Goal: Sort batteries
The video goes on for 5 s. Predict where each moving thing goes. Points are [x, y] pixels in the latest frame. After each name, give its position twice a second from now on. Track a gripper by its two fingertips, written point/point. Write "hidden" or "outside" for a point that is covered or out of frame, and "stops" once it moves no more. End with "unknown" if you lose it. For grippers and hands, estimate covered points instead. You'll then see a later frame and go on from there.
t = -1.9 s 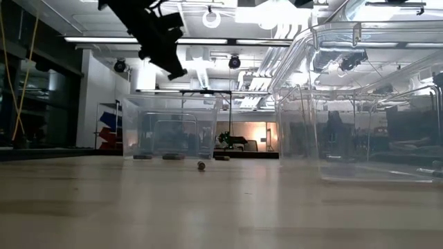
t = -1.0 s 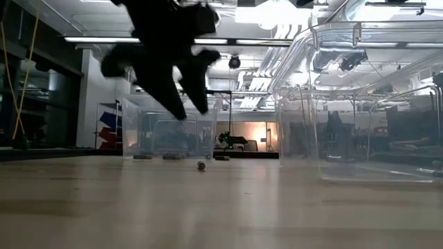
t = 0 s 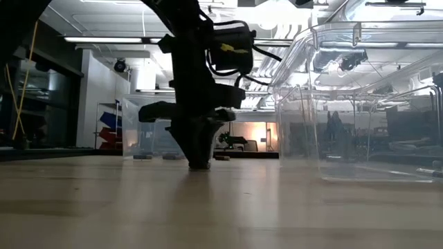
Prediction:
black and copper battery: [200, 166] [182, 104] [167, 126] [151, 156] [147, 156] [147, 156] [143, 156] [119, 156] [95, 156] [91, 156] [91, 156]
black and copper battery: [173, 157] [173, 157] [173, 157] [173, 157] [173, 157] [173, 157] [172, 157] [167, 157] [162, 158] stops
black and copper battery: [143, 157] [143, 157] [143, 157] [143, 157] [143, 157] [143, 157] [140, 157] [128, 157] [115, 158] stops
clear plastic bin: [170, 127] [170, 127] [170, 127] [170, 127] [170, 127] [170, 127] [167, 126] [150, 124] [133, 123] stops
robot's left gripper: [199, 168]/[193, 170] [189, 83]/[188, 83] [170, 77]/[174, 76] [160, 22]/[163, 16] [139, 23]/[145, 17] [154, 17]/[161, 9] [158, 3]/outside [159, 2]/outside [158, 7]/outside stops
robot's right gripper: outside/[298, 5] outside/[298, 5] outside/[290, 1] [264, 29]/[272, 35] [247, 74]/[252, 78] [224, 102]/[228, 107] [221, 112]/[225, 117] [197, 109]/[201, 116] [223, 130]/[228, 133] [224, 145]/[229, 148] [230, 159]/[235, 160]

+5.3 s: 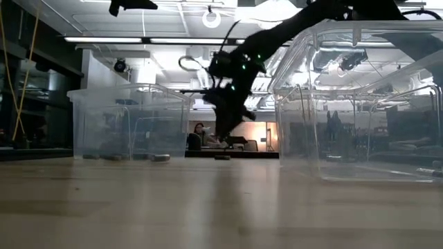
black and copper battery: [91, 156] [92, 156] [94, 156] [96, 157] [101, 157] stops
black and copper battery: [222, 158] [211, 158] [199, 159] [188, 160] [177, 161] [172, 161] [170, 161] [170, 161] [169, 161] [168, 107] hidden
black and copper battery: [161, 158] [152, 158] [143, 158] [132, 158] [114, 159] [102, 159] [96, 160] stops
black and copper battery: [113, 158] [118, 157] [123, 157] [128, 157] stops
clear plastic bin: [130, 122] [126, 121] [121, 120] [116, 119] [108, 117] [102, 117] [98, 116] stops
robot's left gripper: [157, 8]/outside [157, 8]/outside [156, 10]/[162, 1] [155, 14]/[161, 5] outside outside outside outside outside outside outside
robot's right gripper: [218, 136]/[223, 137] [221, 155]/[224, 156] [209, 144]/[212, 146] [190, 147]/[194, 148] [197, 147]/[201, 148] [191, 120]/[194, 121] [205, 99]/[210, 103] [164, 139]/[169, 140] [171, 164]/[176, 163] [188, 114]/[188, 114] [149, 49]/[151, 53]

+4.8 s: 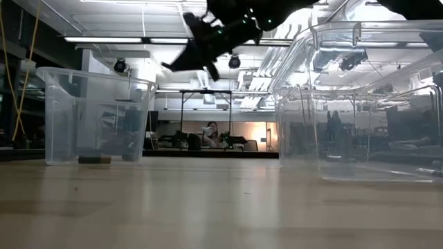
black and copper battery: [167, 66] hidden [120, 158] stops
clear plastic bin: [361, 102] [361, 102] [361, 102] [361, 102] [305, 102] [293, 102] stops
robot's left gripper: outside outside [172, 10]/outside outside outside outside outside outside stops
robot's right gripper: [170, 66]/[170, 67] [144, 44]/[152, 58] [266, 30]/[275, 36] [409, 67]/[425, 67] [326, 98]/[337, 104] [301, 115]/[310, 117] [293, 137]/[301, 138] [297, 150]/[304, 150] [298, 160]/[306, 161] [296, 150]/[303, 151] [297, 149]/[305, 150]

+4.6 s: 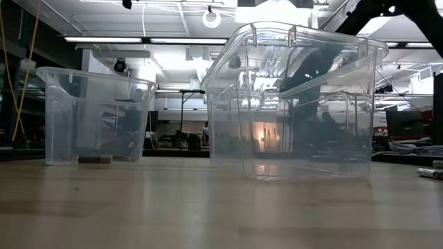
silver and black battery: [298, 156] [298, 158] [299, 159] [285, 161] [267, 162] [262, 163] [262, 163] [262, 163] [262, 163] [262, 163] [275, 101]
silver and black battery: hidden hidden [300, 159] [292, 160] [282, 160] stops
robot's left gripper: outside outside outside outside outside outside outside [165, 2]/outside [165, 2]/outside [165, 3]/outside [165, 6]/outside
robot's right gripper: [297, 149]/[305, 149] [297, 152]/[304, 153] [298, 156]/[306, 156] [305, 156]/[313, 156] [304, 160]/[311, 160] [285, 159]/[292, 161] [265, 144]/[272, 147] [254, 141]/[256, 143] [259, 159]/[258, 159] [263, 164]/[263, 163] [274, 91]/[274, 92]

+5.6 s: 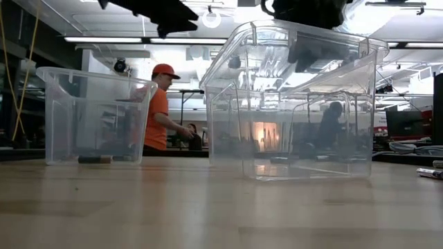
clear plastic bin: [293, 101] [297, 101] [288, 101] [277, 101] [270, 100] [264, 99] [257, 98] stops
silver and black battery: [298, 70] [323, 167] [321, 168] [296, 168] [279, 168] [274, 168] [269, 168] stops
silver and black battery: [280, 160] [280, 160] [280, 160] [280, 160] [280, 160] [280, 160] [280, 160] [283, 160] [284, 160] [288, 159] [293, 158]
robot's left gripper: [196, 28]/[197, 19] [208, 19]/[208, 5] [210, 10]/outside [206, 16]/[207, 2] outside outside stops
robot's right gripper: [293, 65]/[299, 73] [336, 39]/[342, 48] [383, 89]/[383, 90] [330, 85]/[331, 86] [292, 127]/[304, 134] [284, 146]/[297, 156] [266, 159]/[278, 163] [303, 171]/[307, 170] [310, 130]/[311, 130] [286, 149]/[293, 151] [282, 161]/[288, 163]

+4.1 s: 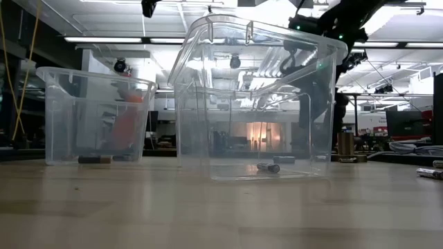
silver and black battery: [284, 160] [289, 159] [294, 157] [299, 156] [280, 159] [260, 162] stops
silver and black battery: [320, 158] [320, 158] [320, 158] [320, 158] [320, 158] [320, 158] [320, 158] [320, 158] [320, 153] [291, 155] [242, 162]
robot's left gripper: outside outside outside outside outside outside outside outside [183, 4]/outside [185, 13]/[188, 4] [202, 26]/[207, 15]
robot's right gripper: [301, 127]/[302, 128] [285, 153]/[292, 155] [284, 165]/[289, 166] [287, 123]/[288, 124] [264, 55]/[265, 60] [265, 54]/[275, 63] [307, 123]/[320, 124] [317, 152]/[330, 153] [321, 165]/[325, 165] [279, 100]/[280, 100] [261, 52]/[265, 60]

